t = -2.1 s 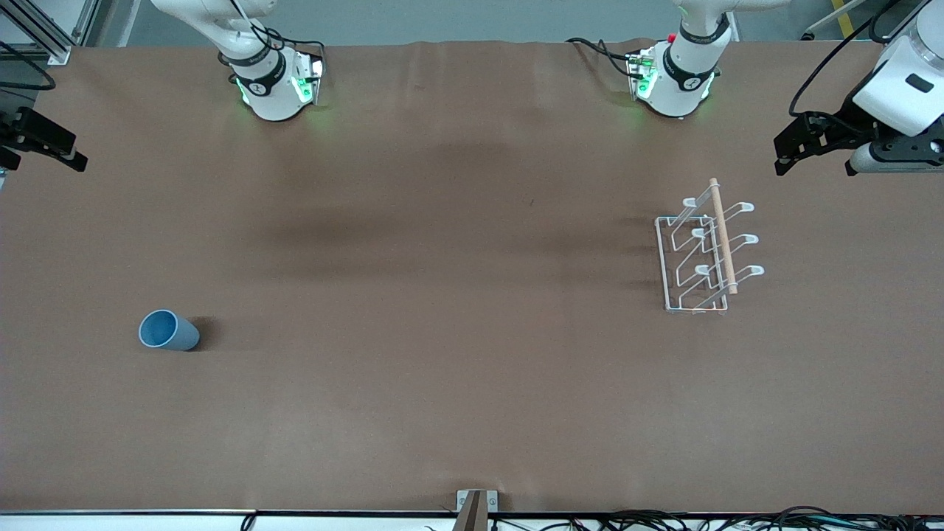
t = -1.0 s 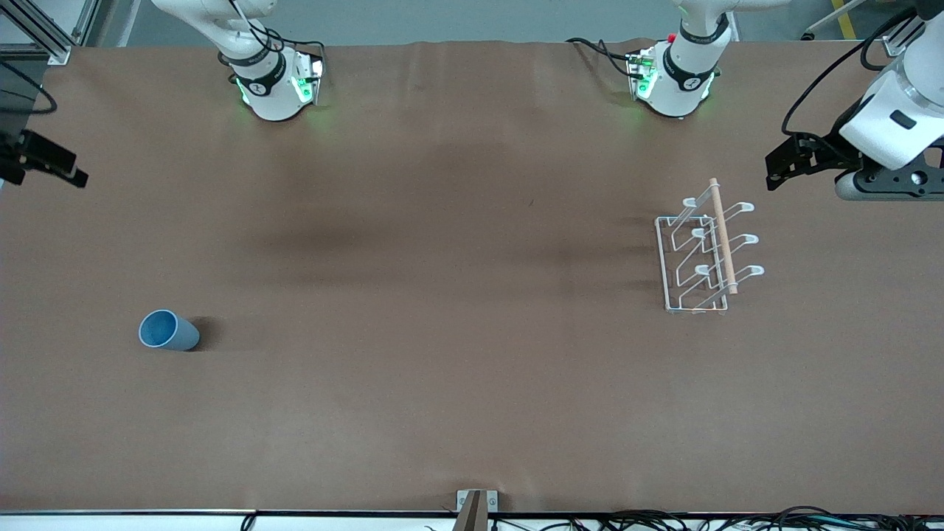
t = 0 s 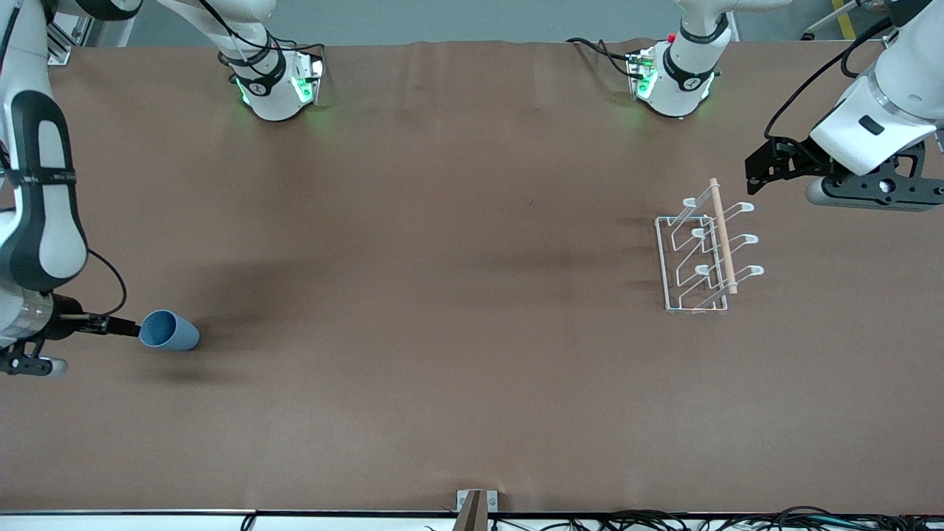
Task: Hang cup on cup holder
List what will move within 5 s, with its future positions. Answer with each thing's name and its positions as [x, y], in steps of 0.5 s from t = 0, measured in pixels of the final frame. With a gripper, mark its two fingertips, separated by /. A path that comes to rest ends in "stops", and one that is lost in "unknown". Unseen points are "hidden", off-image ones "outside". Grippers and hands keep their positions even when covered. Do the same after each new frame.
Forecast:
blue cup: [168, 330] [170, 330] [170, 330] [182, 322] [213, 280] [306, 232] [372, 200] [414, 172] [437, 151] [442, 148] [445, 149]
robot's left gripper: [752, 190]/[815, 195] [752, 190]/[816, 195] [750, 189]/[814, 196] [733, 185]/[797, 194] [733, 190]/[797, 200] [690, 180]/[752, 195] [537, 114]/[587, 147] [456, 97]/[494, 139] [437, 125]/[467, 168] [428, 126]/[456, 170] [429, 134]/[452, 170]
robot's right gripper: [93, 326]/[133, 331] [117, 327]/[152, 332] [141, 328]/[156, 330] [159, 322]/[161, 323] [194, 280]/[196, 280] [292, 236]/[293, 235] [356, 208]/[357, 207] [401, 179]/[402, 178] [423, 158]/[424, 156] [431, 146]/[433, 145] [430, 149]/[432, 147]

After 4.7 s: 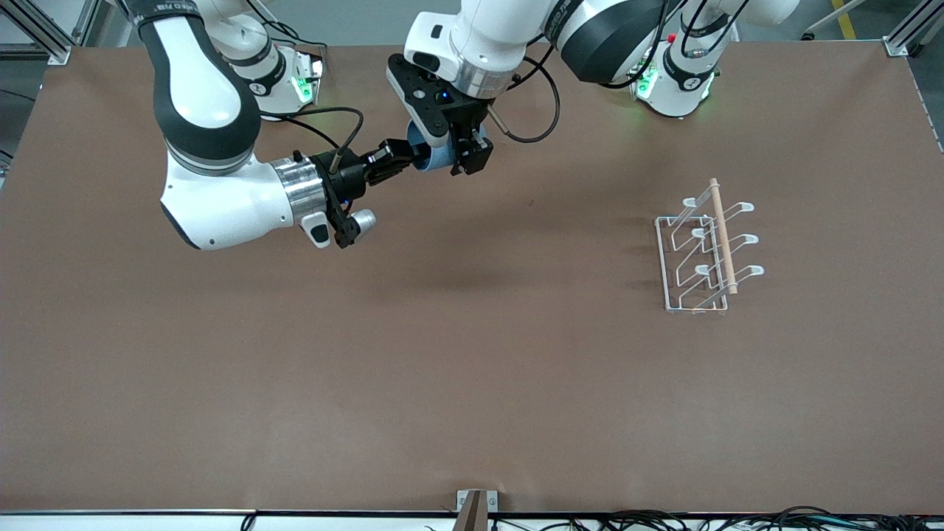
blue cup: [444, 148] [449, 150] [537, 171] [626, 192] [693, 212] [712, 232] [727, 248] [730, 259] [725, 265] [714, 270] [687, 276]
robot's left gripper: [428, 129]/[454, 171] [430, 135]/[453, 172] [472, 157]/[498, 191] [596, 198]/[629, 228] [688, 195]/[716, 229] [713, 211]/[732, 249] [724, 233]/[735, 270] [732, 245]/[740, 282] [733, 249]/[739, 286] [728, 253]/[735, 288] [723, 250]/[732, 292]
robot's right gripper: [430, 148]/[432, 146] [430, 149]/[433, 146] [408, 171]/[423, 157] [281, 233]/[312, 222] [182, 251]/[223, 244] [83, 245]/[140, 237] [58, 166]/[124, 168] [56, 162]/[120, 165] [57, 163]/[120, 162] [61, 167]/[122, 168] [49, 180]/[109, 182]

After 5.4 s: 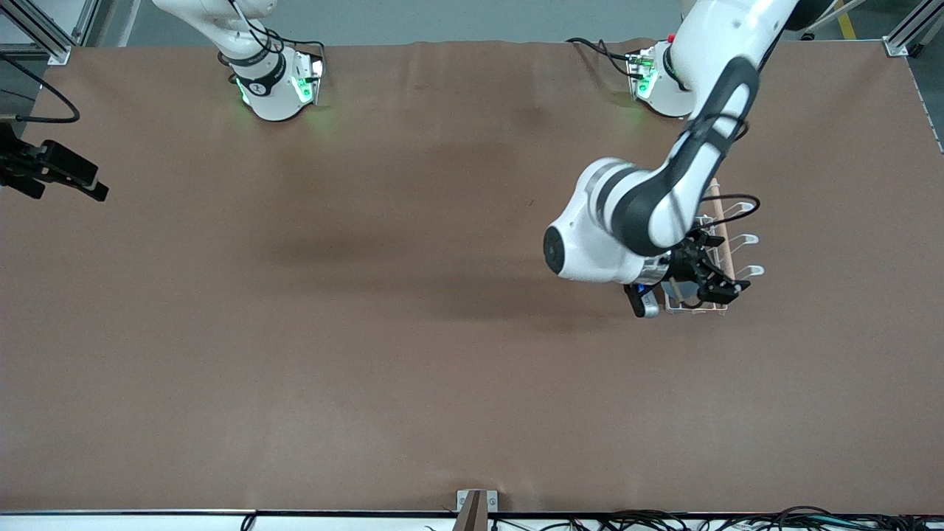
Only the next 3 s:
robot's left gripper: [724, 243]/[748, 284] [711, 226]/[758, 257] [686, 249]/[742, 275] [699, 245]/[767, 257] [775, 224]/[844, 226] [767, 197]/[830, 194] [773, 177]/[835, 169]

